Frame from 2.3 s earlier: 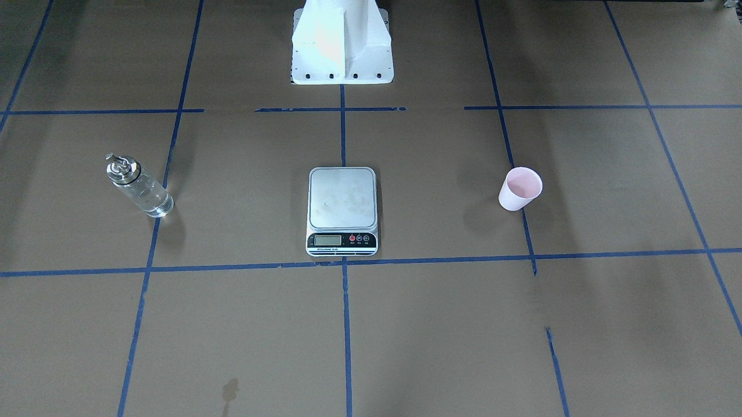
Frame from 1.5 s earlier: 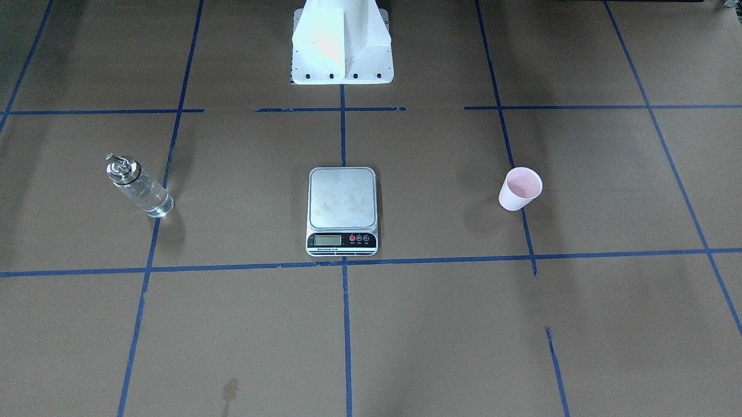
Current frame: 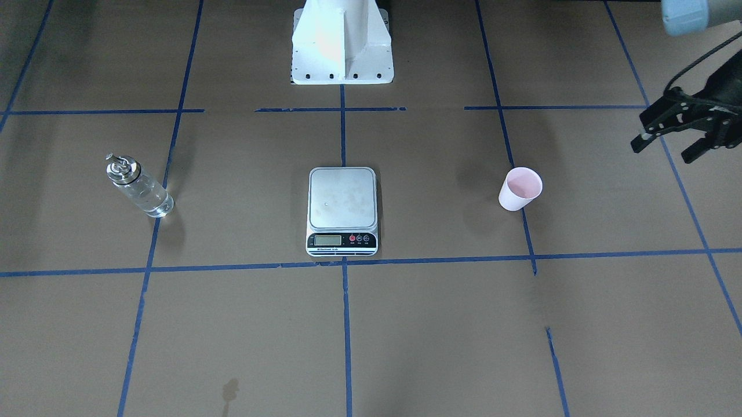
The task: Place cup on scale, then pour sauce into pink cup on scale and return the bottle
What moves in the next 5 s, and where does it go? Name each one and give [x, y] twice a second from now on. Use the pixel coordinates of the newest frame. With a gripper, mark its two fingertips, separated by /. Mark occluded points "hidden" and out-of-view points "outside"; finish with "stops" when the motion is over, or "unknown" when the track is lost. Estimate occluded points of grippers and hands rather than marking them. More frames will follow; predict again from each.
pink cup: [521, 189] [521, 189] [521, 189] [521, 189] [521, 189] [521, 189] [521, 189] [521, 189] [514, 182] [505, 171] [496, 160]
robot's left gripper: [687, 152]/[640, 141] [640, 151]/[598, 150] [595, 160]/[559, 163] [572, 168]/[536, 172] [567, 181]/[532, 186] [556, 177]/[521, 181] [556, 177]/[521, 181] [553, 178]/[519, 183] [543, 182]/[525, 184] [534, 179]/[532, 179] [516, 154]/[515, 154]

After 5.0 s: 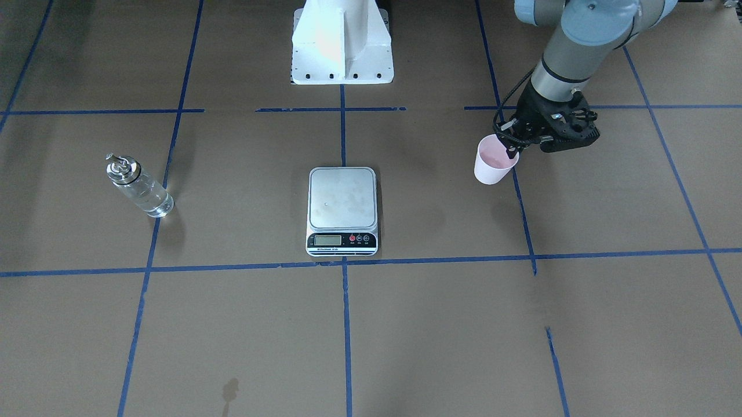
pink cup: [495, 160] [444, 168] [393, 177] [342, 185] stops
robot's left gripper: [513, 153]/[512, 153] [456, 153]/[454, 153] [380, 165]/[379, 165] [359, 176]/[358, 177] [359, 175]/[357, 176] [361, 176]/[359, 177] [375, 170]/[347, 180] [391, 151]/[352, 162] [429, 134]/[387, 141] [467, 131]/[425, 136] [474, 132]/[431, 137]
robot's right gripper: outside outside outside outside outside outside outside outside outside outside [84, 91]/[33, 90]

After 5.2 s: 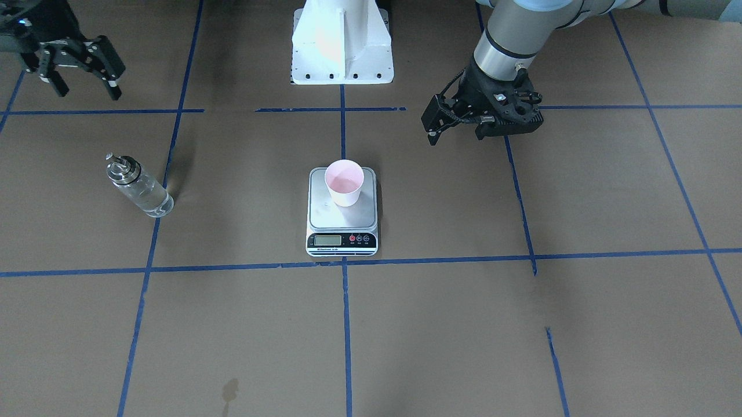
robot's left gripper: [476, 133]/[434, 137] [502, 132]/[458, 133] [577, 137]/[530, 130] [626, 142]/[575, 134] [630, 143]/[579, 135] [631, 146]/[581, 138] stops
robot's right gripper: [117, 95]/[67, 92] [159, 102]/[110, 101] [153, 109]/[104, 111] [145, 134]/[97, 141] [148, 143]/[100, 148] [154, 151]/[108, 157] [162, 161]/[117, 167] [165, 166]/[120, 171] [165, 168]/[120, 174] [165, 174]/[119, 179] [169, 188]/[124, 192]

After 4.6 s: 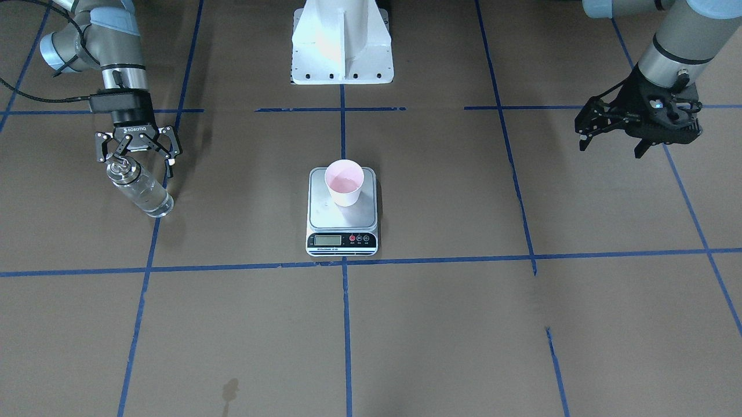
clear glass bottle with metal spout: [141, 188] [141, 188] [141, 188] [141, 188] [141, 188] [142, 182] [143, 176] [163, 170] [182, 164] [200, 159] [213, 157]
robot's left gripper: [634, 149]/[583, 143] [634, 150]/[583, 143] [634, 150]/[583, 144] [633, 150]/[583, 144] [633, 150]/[583, 143] [633, 150]/[583, 143] [639, 147]/[588, 139] [681, 149]/[627, 139] [699, 155]/[643, 145] [720, 156]/[663, 149] [725, 166]/[667, 157]
robot's right gripper: [167, 178]/[122, 183] [169, 189]/[123, 193] [167, 193]/[121, 197] [170, 197]/[124, 201] [168, 198]/[124, 203] [166, 202]/[132, 206] [168, 191]/[131, 197] [188, 178]/[149, 183] [219, 169]/[179, 175] [222, 177]/[182, 181] [221, 183]/[181, 182]

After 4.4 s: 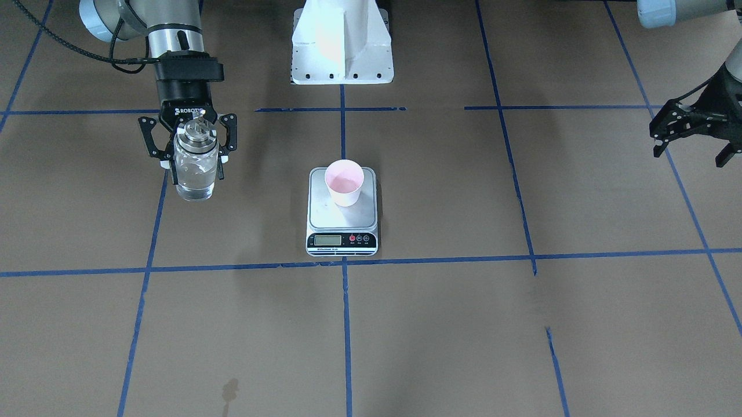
clear glass bottle with metal spout: [196, 160] [209, 158] [222, 155] [234, 153] [248, 160] [252, 171] [256, 181] stops
robot's left gripper: [715, 156]/[657, 148] [724, 162]/[666, 153] outside/[685, 162] outside/[703, 171] outside/[711, 173] outside/[713, 175] stops
robot's right gripper: [219, 176]/[179, 180] [224, 181]/[184, 183] [228, 177]/[190, 174] [246, 170]/[215, 165] [255, 180]/[229, 171] [256, 193]/[233, 182] [255, 206]/[235, 194] [254, 205]/[238, 192] [252, 206]/[240, 190] [254, 203]/[245, 186] [251, 200]/[245, 182]

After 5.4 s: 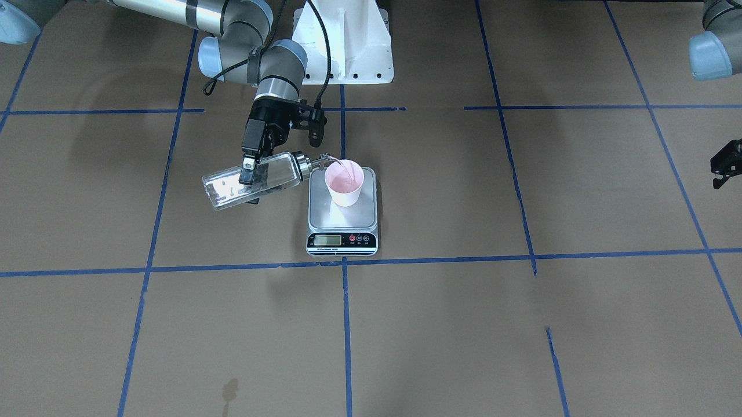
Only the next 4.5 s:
clear glass bottle with metal spout: [257, 180] [257, 180] [257, 180] [258, 179] [259, 178] [261, 177] [261, 174] [259, 163] [257, 152] [255, 145]
robot's right gripper: [251, 199]/[246, 180] [251, 198]/[246, 180] [251, 199]/[246, 180] [251, 199]/[245, 180] [252, 198]/[246, 180] [254, 197]/[248, 179] [257, 197]/[249, 178] [261, 192]/[249, 174] [266, 174]/[242, 158] [263, 167]/[228, 158]

